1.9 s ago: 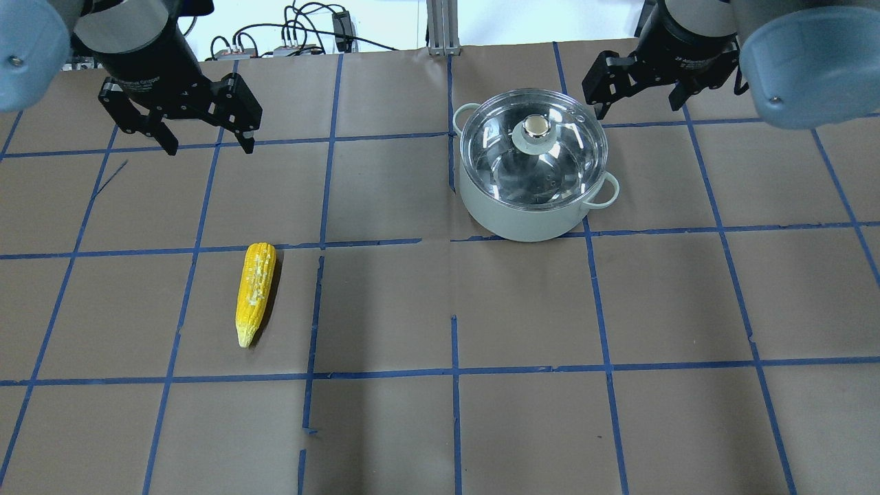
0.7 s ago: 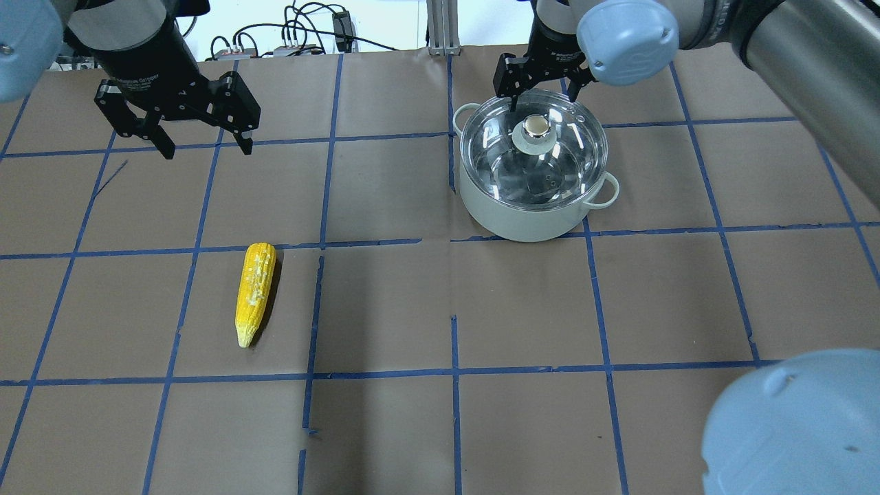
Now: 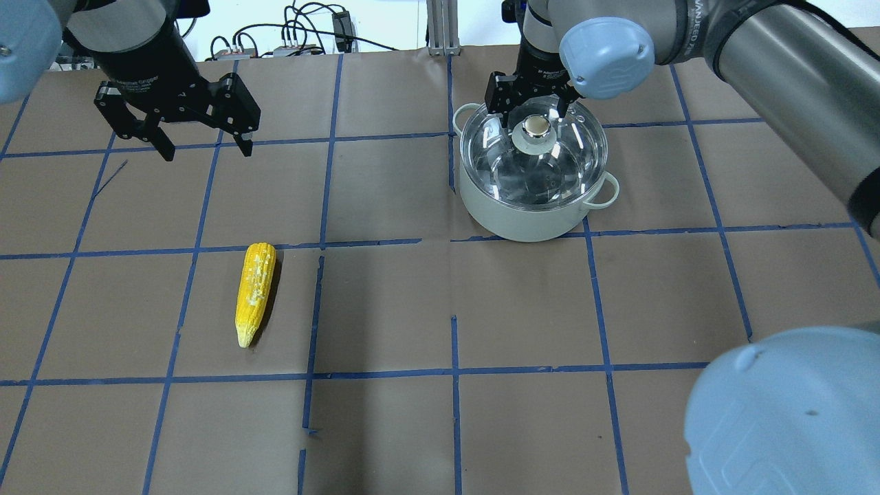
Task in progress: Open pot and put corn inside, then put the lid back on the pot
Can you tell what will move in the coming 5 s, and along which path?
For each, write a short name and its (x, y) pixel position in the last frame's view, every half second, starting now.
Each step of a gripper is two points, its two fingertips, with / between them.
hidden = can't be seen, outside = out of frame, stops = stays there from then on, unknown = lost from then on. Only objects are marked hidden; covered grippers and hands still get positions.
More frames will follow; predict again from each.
glass pot lid: (533, 147) (533, 147) (536, 148) (544, 137) (564, 117) (599, 122) (635, 132) (670, 142) (701, 145) (732, 145) (754, 145)
yellow corn cob: (254, 293) (254, 293) (254, 293) (254, 293) (254, 293) (254, 293) (254, 293) (254, 293) (281, 265) (313, 232) (371, 195)
robot's left gripper: (174, 155)/(246, 150) (174, 158)/(246, 153) (174, 160)/(246, 156) (173, 158)/(245, 154) (170, 167)/(239, 166) (188, 214)/(243, 216) (222, 255)/(270, 257) (235, 277)/(280, 280) (247, 278)/(269, 279) (275, 236)/(291, 235) (364, 173)/(380, 171)
robot's right gripper: (504, 122)/(556, 115) (506, 127)/(556, 120) (516, 134)/(552, 128) (527, 131)/(556, 126) (548, 96)/(582, 90) (627, 98)/(666, 90) (662, 133)/(699, 125) (663, 128)/(700, 120) (669, 128)/(705, 121) (716, 126)/(754, 121) (740, 126)/(779, 123)

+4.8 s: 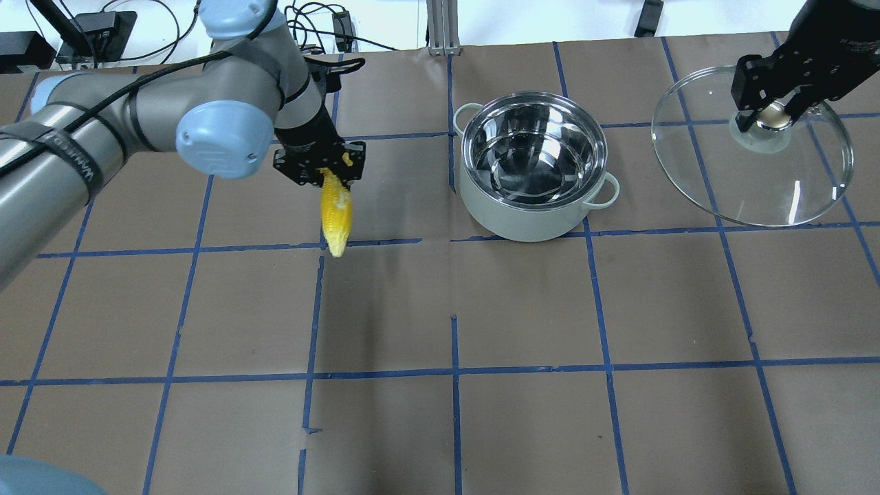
glass pot lid: (752, 146) (757, 145) (759, 143) (758, 146) (755, 147) (731, 146) (629, 143) (557, 145) (538, 148) stops
yellow corn cob: (335, 209) (445, 165) (500, 154) (514, 154) (529, 157) (540, 159) stops
robot's left gripper: (328, 192)/(345, 190) (436, 146)/(453, 143) (484, 137)/(500, 134) (497, 136)/(514, 133) (483, 137)/(529, 130) (424, 104)/(477, 101) (310, 97)/(370, 99) (218, 125)/(286, 126) (183, 133)/(255, 133) (170, 136)/(241, 137) (174, 148)/(245, 147)
robot's right gripper: (739, 126)/(777, 123) (743, 125)/(782, 122) (745, 125)/(784, 121) (744, 127)/(782, 124) (743, 129)/(781, 125) (728, 127)/(766, 124) (605, 127)/(639, 122) (536, 125)/(566, 119) (522, 138)/(550, 132) stops

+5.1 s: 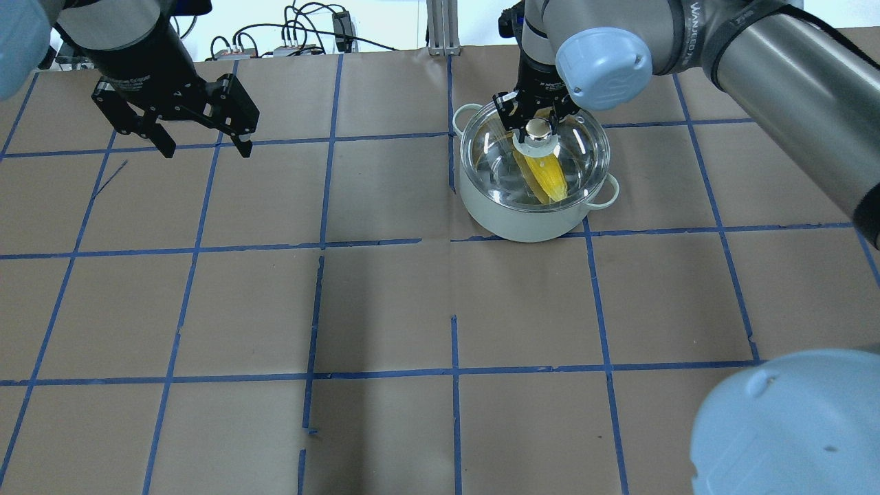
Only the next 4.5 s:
robot's right gripper: (520, 138)/(548, 132) (520, 138)/(548, 132) (519, 134)/(547, 128) (519, 131)/(546, 124) (517, 131)/(545, 124) (507, 126)/(558, 114) (521, 121)/(576, 109) (588, 137)/(653, 129) (615, 159)/(685, 153) (614, 157)/(686, 154)

